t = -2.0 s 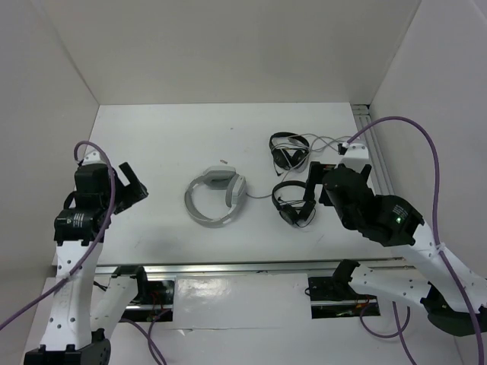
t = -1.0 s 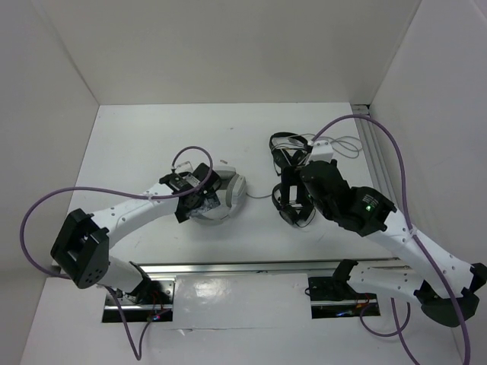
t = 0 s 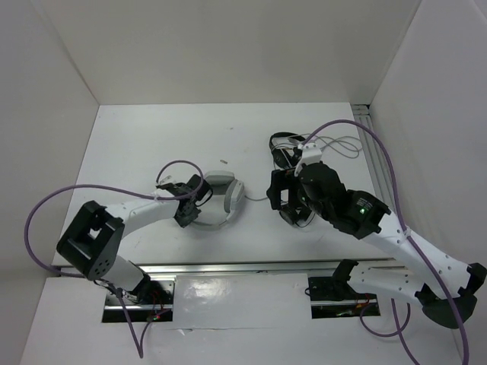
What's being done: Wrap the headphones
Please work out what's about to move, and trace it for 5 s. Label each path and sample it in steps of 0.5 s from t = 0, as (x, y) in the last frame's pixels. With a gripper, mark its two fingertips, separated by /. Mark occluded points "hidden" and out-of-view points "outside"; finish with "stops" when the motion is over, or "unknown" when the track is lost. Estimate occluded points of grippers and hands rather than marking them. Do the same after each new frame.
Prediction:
white headphones with grey cable: (215, 199) (191, 145) (178, 153) (174, 156) (174, 157) (176, 155) (200, 163) (202, 153) (192, 136) (179, 140) (177, 137)
robot's left gripper: (188, 220)/(188, 220) (149, 156)/(149, 156) (126, 158)/(127, 158) (129, 161)/(130, 161) (129, 161)/(129, 161) (131, 160)/(131, 160) (165, 176)/(166, 175) (186, 170)/(187, 170) (175, 156)/(176, 155) (157, 162)/(157, 162) (155, 162)/(155, 161)
robot's right gripper: (268, 191)/(295, 185) (241, 201)/(259, 183) (237, 187)/(255, 165) (237, 174)/(249, 161) (243, 160)/(256, 149) (254, 150)/(257, 147) (240, 154)/(240, 154) (210, 180)/(210, 180) (201, 194)/(201, 194) (191, 198)/(191, 198) (185, 199)/(185, 199)

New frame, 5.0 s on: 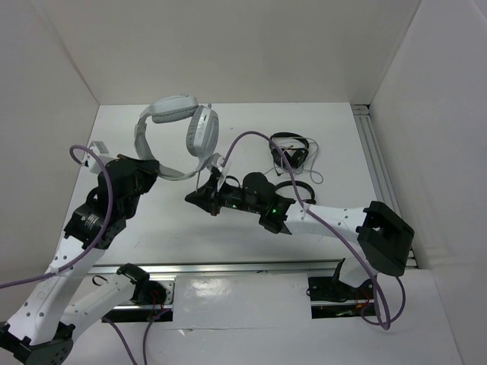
white headphones with grey cable: (177, 137) (180, 144) (173, 135) (163, 133) (176, 144) (202, 165) (219, 196) (229, 194) (232, 189) (225, 183) (218, 161)
robot's left gripper: (155, 161)/(155, 161) (155, 169)/(155, 168) (147, 161)/(148, 161) (133, 157)/(133, 157) (140, 162)/(140, 162) (170, 169)/(171, 169) (189, 191)/(190, 191) (197, 187)/(198, 187) (200, 184)/(200, 185) (186, 170)/(187, 170) (177, 142)/(177, 142)
robot's right gripper: (185, 199)/(185, 199) (181, 210)/(181, 209) (178, 243)/(177, 238) (179, 244)/(179, 243) (182, 193)/(182, 193) (220, 155)/(220, 155) (241, 126)/(241, 126) (252, 112)/(252, 112) (245, 117)/(245, 117) (232, 123)/(232, 123) (205, 149)/(206, 146)

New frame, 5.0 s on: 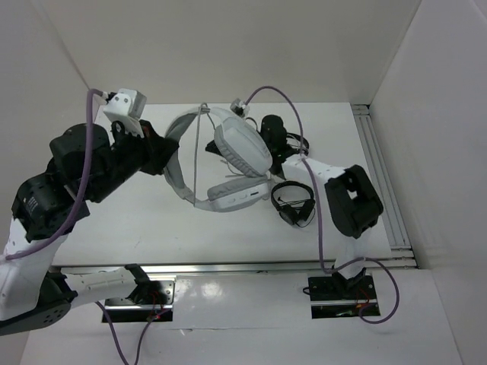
white headphones with grey cable: (218, 160) (205, 102) (196, 147) (201, 171) (213, 194) (215, 210) (217, 189) (220, 169) (212, 147) (193, 105) (194, 141)
robot's left gripper: (177, 141)/(177, 142) (158, 104)/(159, 104) (155, 153)/(155, 153) (164, 173)/(165, 173) (178, 187)/(179, 187) (183, 203)/(183, 204) (175, 175)/(175, 176) (180, 160)/(180, 160) (168, 146)/(169, 145) (154, 117)/(155, 117) (151, 153)/(152, 153)
robot's right gripper: (205, 149)/(206, 146) (200, 205)/(200, 205) (194, 217)/(194, 217) (229, 178)/(230, 177) (254, 132)/(257, 129) (252, 108)/(256, 105) (270, 132)/(284, 120) (228, 188)/(233, 175) (215, 193)/(216, 191) (203, 214)/(203, 214) (208, 208)/(208, 208)

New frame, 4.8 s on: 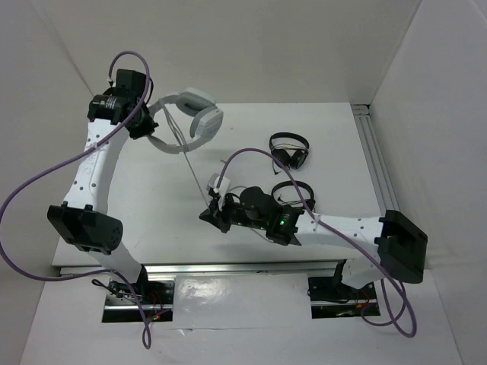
white headphones with grey cable: (184, 121) (207, 169) (226, 183) (235, 185) (232, 185) (227, 185) (233, 182) (229, 191) (210, 117) (177, 100) (174, 162)
robot's left gripper: (147, 132)/(148, 132) (171, 175)/(172, 175) (190, 175)/(190, 175) (198, 178)/(199, 178) (196, 174)/(196, 174) (187, 168)/(187, 168) (195, 166)/(196, 166) (194, 164)/(194, 164) (163, 112)/(163, 112) (139, 113)/(139, 113) (137, 173)/(138, 173)
robot's right gripper: (200, 217)/(200, 217) (234, 176)/(234, 176) (257, 140)/(258, 139) (250, 131)/(250, 131) (238, 139)/(238, 139) (219, 145)/(219, 145) (227, 136)/(227, 136) (214, 167)/(215, 164) (201, 202)/(201, 202) (186, 237)/(186, 237) (196, 190)/(196, 190)

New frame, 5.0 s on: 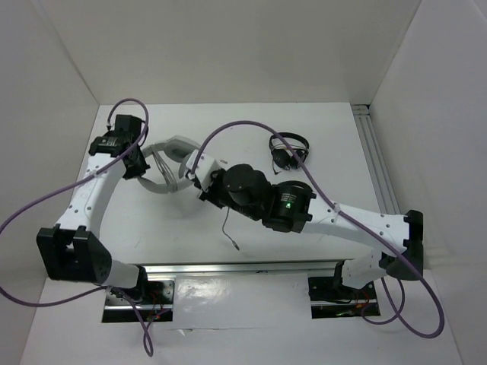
white headphones with grey cable: (174, 165) (204, 187) (222, 191) (218, 189) (213, 182) (217, 183) (213, 180) stops
robot's left gripper: (138, 174)/(138, 174) (169, 186)/(169, 186) (186, 186)/(186, 186) (181, 180)/(181, 180) (170, 167)/(171, 168) (177, 155)/(178, 156) (174, 160)/(175, 160) (173, 165)/(173, 166) (172, 167)/(173, 167) (168, 166)/(169, 166) (173, 166)/(174, 166)
robot's right gripper: (200, 182)/(200, 182) (231, 121)/(231, 121) (245, 102)/(245, 102) (230, 111)/(230, 111) (215, 130)/(215, 130) (210, 178)/(211, 177) (213, 177)/(215, 172) (215, 191)/(215, 189) (212, 194)/(212, 189) (214, 164)/(230, 148) (214, 188)/(227, 170)

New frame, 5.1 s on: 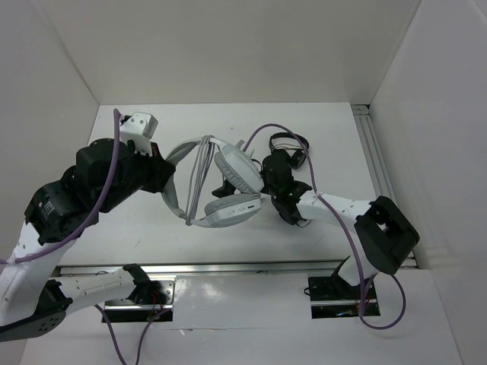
white headphones with grey cable: (213, 182) (209, 179) (201, 164) (199, 155) (209, 191) (222, 226) (222, 254) (223, 251) (225, 232) (227, 217) (229, 207)
robot's left gripper: (173, 166)/(174, 166) (168, 163)/(169, 163) (154, 158)/(155, 158) (155, 144)/(155, 144) (171, 184)/(172, 184) (204, 213)/(205, 213) (208, 226)/(208, 226) (207, 221)/(207, 221) (207, 207)/(207, 208) (203, 199)/(204, 199) (200, 195)/(201, 195)
robot's right gripper: (212, 192)/(224, 173) (207, 198)/(213, 188) (208, 196)/(209, 195) (194, 232)/(195, 230) (203, 231)/(204, 229) (214, 237)/(214, 235) (224, 231)/(226, 222) (230, 226)/(236, 205) (232, 221)/(243, 191) (239, 203)/(259, 175) (251, 186)/(279, 165)

